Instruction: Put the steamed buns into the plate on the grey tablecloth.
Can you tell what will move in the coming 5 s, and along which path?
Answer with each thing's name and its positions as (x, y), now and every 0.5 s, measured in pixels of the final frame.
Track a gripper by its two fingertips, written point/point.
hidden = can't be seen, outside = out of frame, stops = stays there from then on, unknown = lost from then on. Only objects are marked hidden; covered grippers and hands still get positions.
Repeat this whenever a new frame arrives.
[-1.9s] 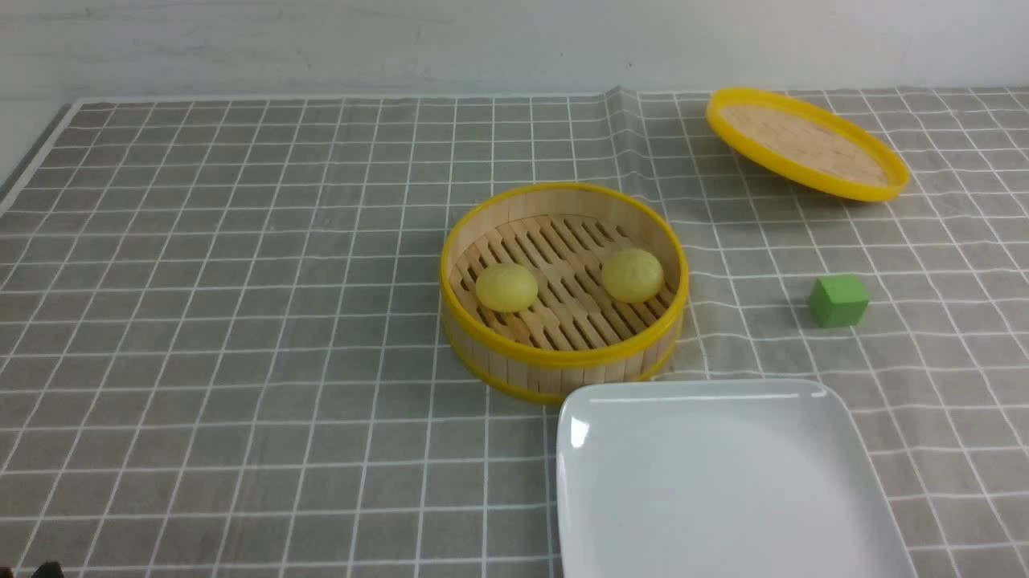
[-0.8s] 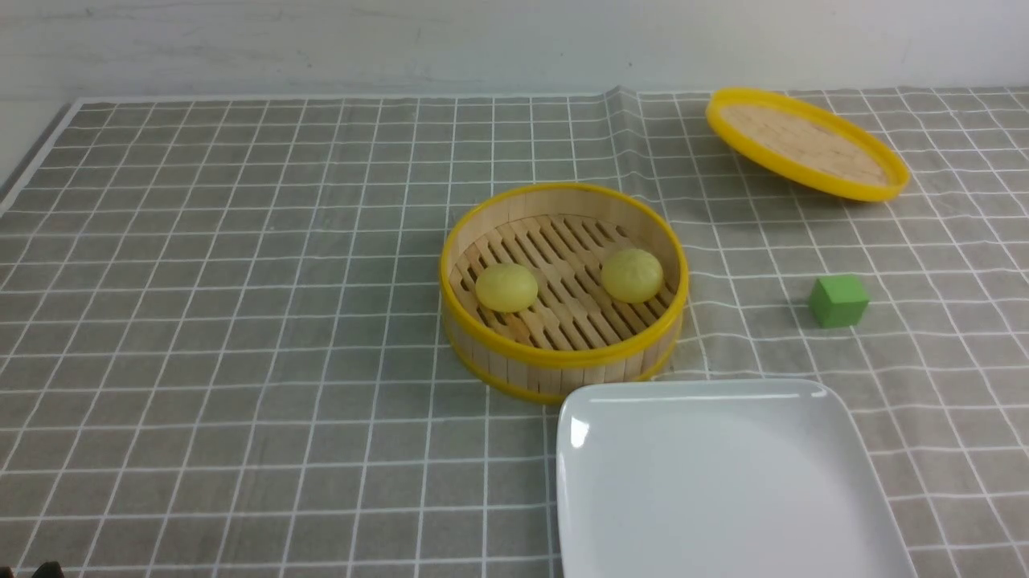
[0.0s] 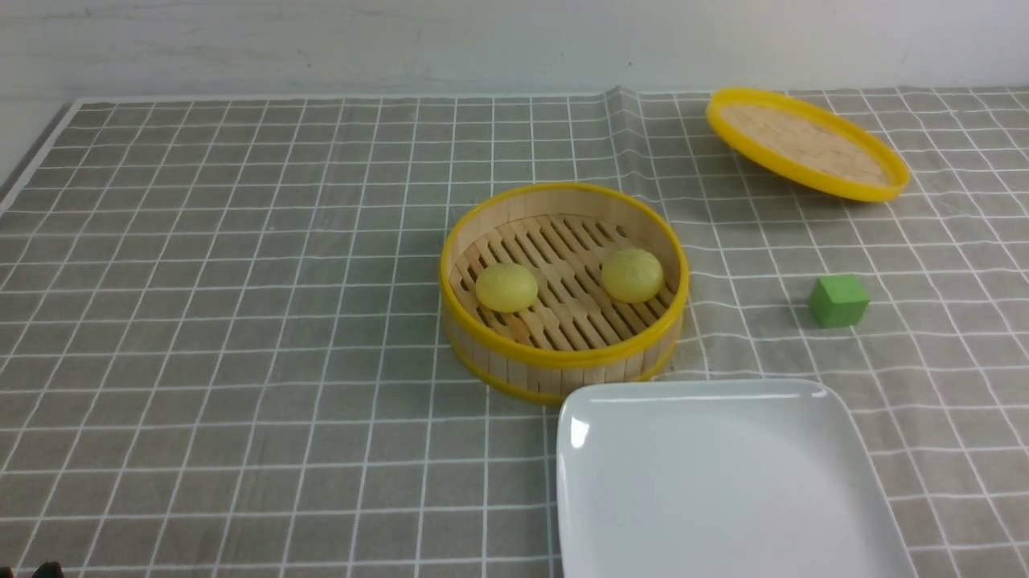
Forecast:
yellow steamed bun: (632, 275) (632, 275) (632, 275) (632, 275) (632, 275) (637, 279) (706, 373) (761, 455) (766, 488) (769, 507) (769, 507)
robot's left gripper: outside outside outside outside outside outside outside outside outside/(51, 576) (26, 493)/(21, 470) outside
robot's right gripper: outside outside (783, 333)/(785, 333) (646, 233)/(663, 229) (610, 258)/(649, 241) (633, 273)/(641, 269) (746, 188)/(750, 186) (746, 452)/(752, 450) (736, 490)/(786, 477) (831, 357)/(845, 352) outside

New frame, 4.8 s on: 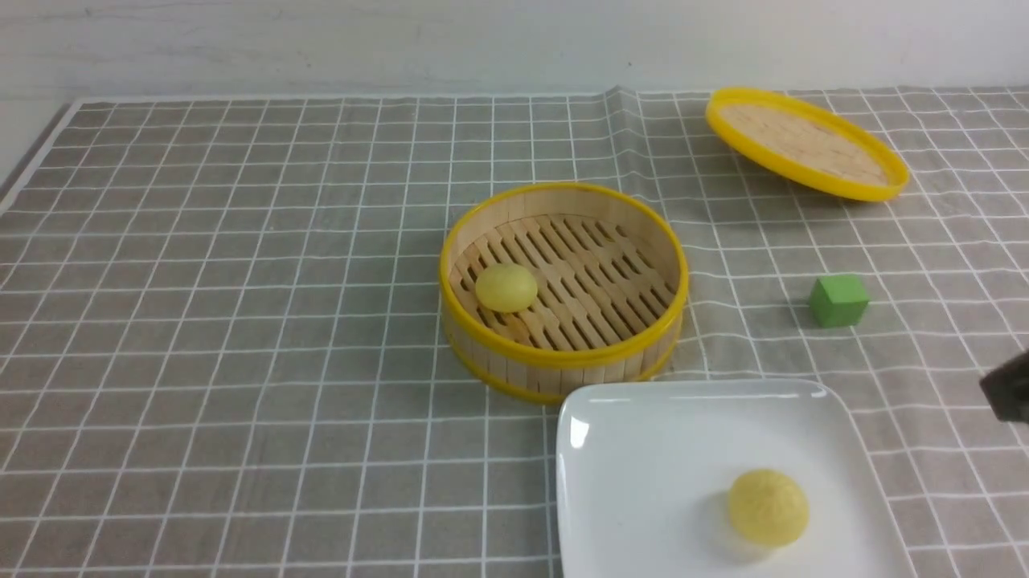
yellow steamed bun: (506, 287) (506, 287) (506, 287) (506, 287) (506, 287) (507, 288) (528, 259) (605, 309) (646, 515) (647, 515) (637, 521)
robot's left gripper: outside outside (341, 332)/(343, 331) (520, 270)/(545, 268) (476, 246)/(516, 253) (494, 279)/(531, 284) (518, 270)/(520, 270) (646, 316)/(649, 317) (654, 488)/(657, 490) (627, 451)/(678, 474) (555, 305)/(566, 310)
robot's right gripper: (981, 391)/(981, 391) outside outside outside outside outside outside outside outside outside outside

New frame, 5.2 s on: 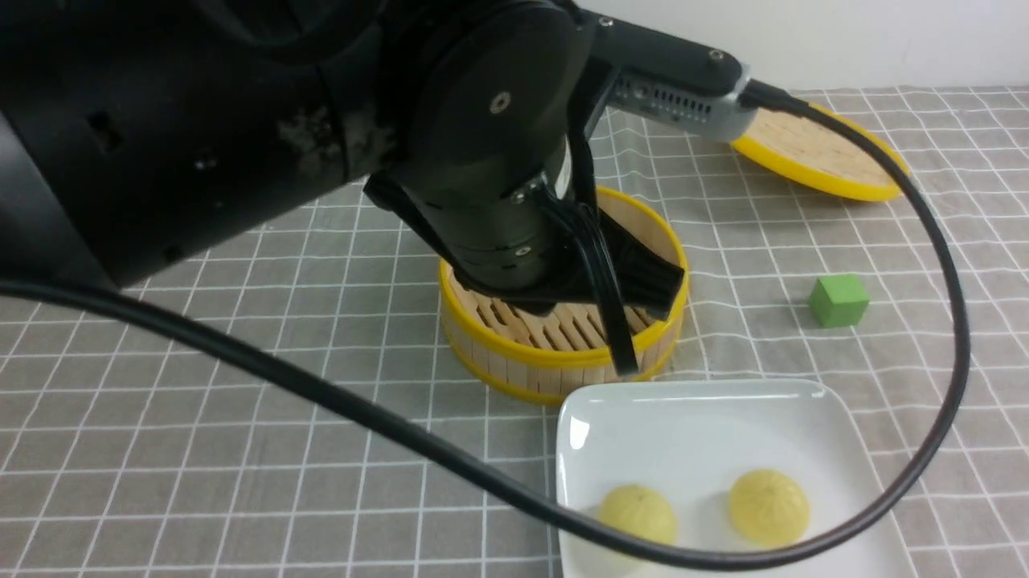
robot's left gripper: (548, 286)/(548, 286) (564, 274)/(565, 274) (544, 259)/(547, 261) (353, 129)/(359, 131) outside outside outside outside (14, 433)/(26, 434) (129, 399)/(139, 405) (92, 476)/(105, 476)

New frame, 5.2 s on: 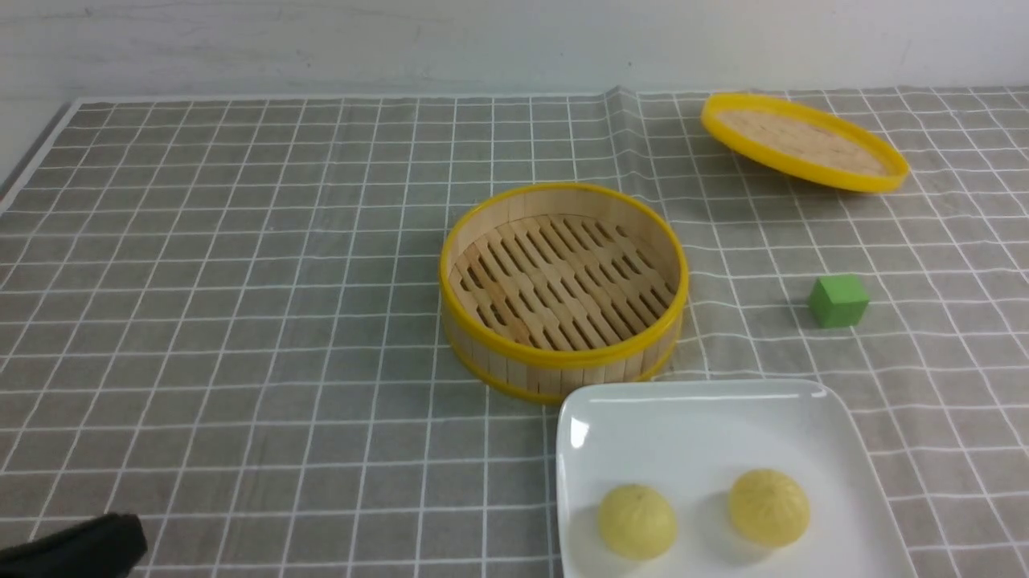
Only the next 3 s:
robot's left gripper: (111, 519)/(125, 520) (154, 550)/(171, 558) outside outside outside outside outside

